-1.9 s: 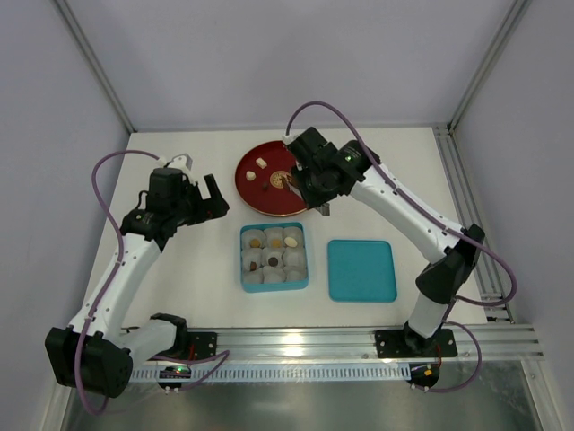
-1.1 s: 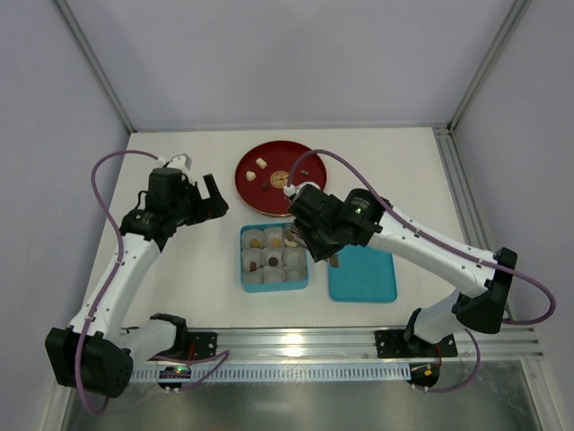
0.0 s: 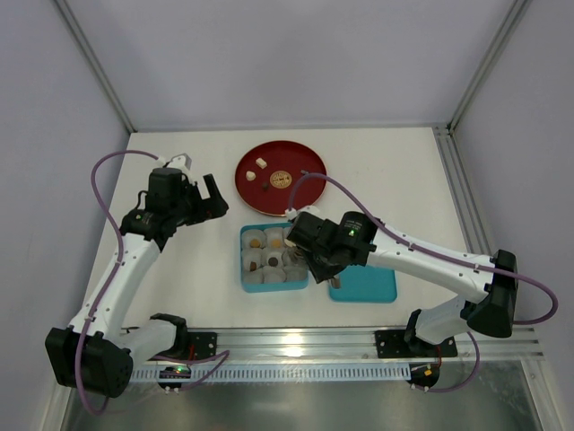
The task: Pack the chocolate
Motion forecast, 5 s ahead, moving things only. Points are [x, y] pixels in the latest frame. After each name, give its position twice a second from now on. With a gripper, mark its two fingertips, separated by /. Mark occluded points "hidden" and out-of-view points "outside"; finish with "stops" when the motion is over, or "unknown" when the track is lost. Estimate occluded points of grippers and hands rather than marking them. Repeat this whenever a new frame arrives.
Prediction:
metal tongs: [314, 269] [315, 268] [315, 266] [322, 254] [355, 193] [362, 168] [362, 175] stops
robot's right gripper: [318, 276]/[325, 271] [317, 276]/[325, 272] [315, 277]/[324, 272] [319, 265]/[329, 260] [355, 196]/[366, 196] [360, 177]/[371, 177] [359, 190]/[373, 189] [355, 191]/[376, 190] [359, 181]/[381, 181] [361, 191]/[382, 191] [332, 260]/[343, 259]

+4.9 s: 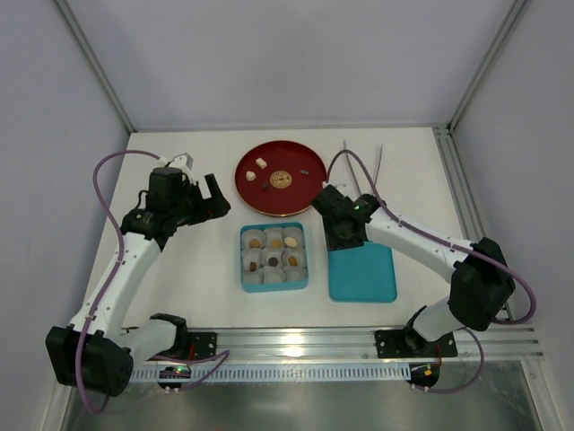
teal square lid: [361, 270] [361, 270] [361, 270] [360, 270] [358, 270] [354, 269] [353, 269] [353, 269] [348, 260] [347, 259] [348, 253]
robot's left gripper: [200, 213]/[229, 205] [200, 213]/[229, 205] [200, 213]/[229, 206] [200, 213]/[229, 206] [200, 213]/[229, 206] [200, 213]/[229, 206] [201, 214]/[230, 206] [205, 213]/[233, 205] [205, 214]/[233, 206] [208, 215]/[236, 206] [229, 216]/[255, 208]
robot's right gripper: [335, 247]/[349, 245] [325, 267]/[334, 266] [322, 269]/[329, 268] [322, 270]/[327, 269] [322, 268]/[326, 268] [321, 254]/[327, 253] [380, 266]/[387, 268] [385, 270]/[391, 272] [381, 267]/[381, 267] [380, 263]/[380, 263] [381, 255]/[381, 255]

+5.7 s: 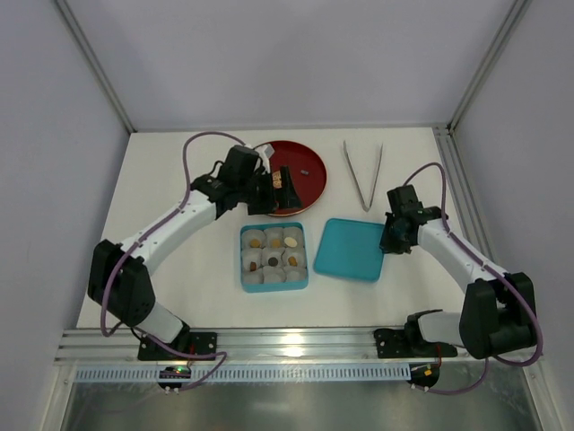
teal square lid: [351, 250] [352, 246] [353, 241] [356, 236] [359, 228] [357, 223] [353, 222] [342, 223] [321, 223] [301, 231] [297, 234]
robot's left gripper: [275, 211]/[302, 206] [289, 216]/[315, 211] [300, 221]/[327, 217] [309, 221]/[334, 217] [322, 221]/[343, 214] [334, 223]/[345, 212] [335, 219]/[337, 215] [327, 218]/[328, 217] [306, 218]/[307, 216] [283, 226]/[284, 225] [279, 229]/[281, 227]
robot's right gripper: [385, 251]/[385, 251] [384, 248]/[384, 248] [386, 243]/[386, 243] [391, 237]/[391, 237] [394, 231]/[394, 231] [394, 226]/[394, 226] [390, 225]/[390, 225] [375, 225]/[382, 226] [350, 217]/[370, 213] [300, 259]/[314, 240] [286, 270]/[296, 251]

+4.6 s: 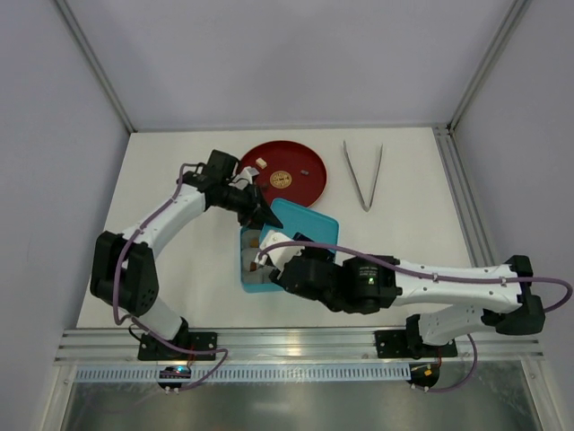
teal square lid: [299, 233] [296, 234] [295, 233] [294, 229] [311, 212] [318, 202] [293, 221] [270, 241] [270, 248] stops
robot's left gripper: [281, 228]/[282, 226] [278, 230]/[280, 228] [276, 232]/[278, 230] [266, 223]/[284, 204] [244, 170]/[258, 150] [207, 160]/[226, 139] [195, 229]/[220, 211] [202, 248]/[228, 233] [205, 250]/[231, 236] [211, 250]/[237, 238] [213, 250]/[240, 238]
robot's right gripper: [292, 268]/[305, 247] [289, 266]/[295, 251] [293, 252]/[293, 251] [290, 244]/[290, 243] [299, 238]/[300, 237] [325, 202]/[326, 202] [290, 230]/[290, 230] [282, 234]/[282, 234] [284, 239]/[284, 240] stops

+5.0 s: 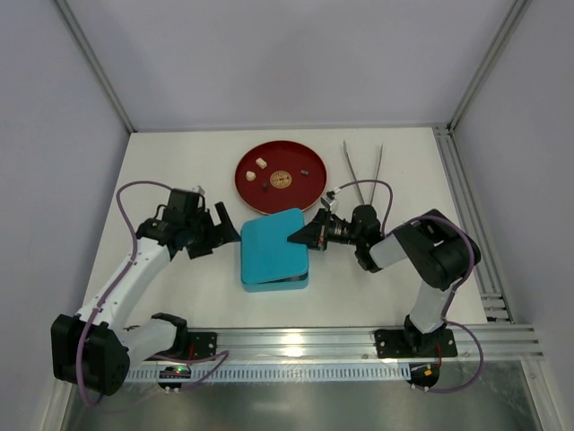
robot's left gripper: [213, 250]/[239, 238] [213, 251]/[240, 239] [213, 253]/[240, 241] [213, 254]/[240, 242] [215, 256]/[241, 244] [219, 257]/[244, 245] [220, 256]/[246, 244] [222, 262]/[246, 251] stops
robot's right gripper: [288, 239]/[288, 240] [290, 242]/[290, 243] [291, 244]/[294, 247] [297, 245]/[303, 248] [302, 249]/[312, 252] [301, 243]/[310, 246] [295, 243]/[305, 245] [297, 247]/[308, 248] [296, 237]/[308, 238] [288, 208]/[303, 208] [284, 215]/[299, 213]

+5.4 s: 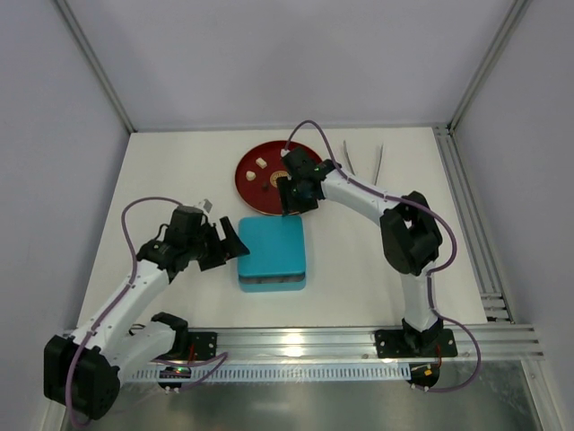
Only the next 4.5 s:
robot's left gripper: [226, 261]/[248, 251] [237, 282]/[251, 272] [241, 286]/[247, 280] [244, 291]/[244, 290] [243, 299]/[243, 298] [246, 295]/[246, 294] [247, 291]/[247, 290] [246, 290]/[247, 290] [246, 290]/[247, 290] [245, 295]/[245, 294]
robot's right gripper: [284, 215]/[299, 212] [283, 215]/[298, 212] [282, 216]/[297, 213] [281, 217]/[296, 213] [280, 216]/[294, 213] [276, 216]/[291, 212] [270, 220]/[284, 215] stops

